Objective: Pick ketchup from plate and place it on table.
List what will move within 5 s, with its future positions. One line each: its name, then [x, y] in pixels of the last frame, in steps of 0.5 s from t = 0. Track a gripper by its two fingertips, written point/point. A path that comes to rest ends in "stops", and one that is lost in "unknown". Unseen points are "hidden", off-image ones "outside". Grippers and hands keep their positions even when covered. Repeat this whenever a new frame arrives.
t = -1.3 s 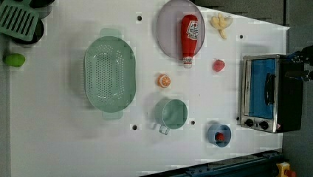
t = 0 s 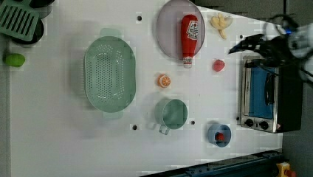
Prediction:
red ketchup bottle: [189, 38] [189, 38] [189, 38] [189, 38] [189, 38] [188, 35] [214, 28] [241, 25] [261, 53] [235, 85] [214, 98]
black robot gripper: [229, 51]/[229, 53] [210, 44]/[209, 47] [195, 40]/[193, 43] [187, 38]/[185, 43] [179, 37]/[176, 43] [180, 34]/[178, 39] [204, 27]/[202, 31] [229, 23]/[226, 26] [250, 52]/[246, 53] [225, 83]/[222, 86] [210, 92]/[207, 96]

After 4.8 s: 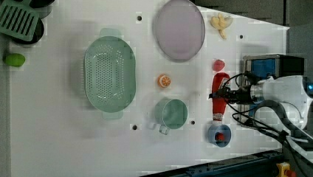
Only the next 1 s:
red ketchup bottle: [220, 97] [204, 99] [205, 99]
black robot gripper: [212, 93]/[209, 97] [208, 90]/[204, 94] [228, 80]/[225, 83]

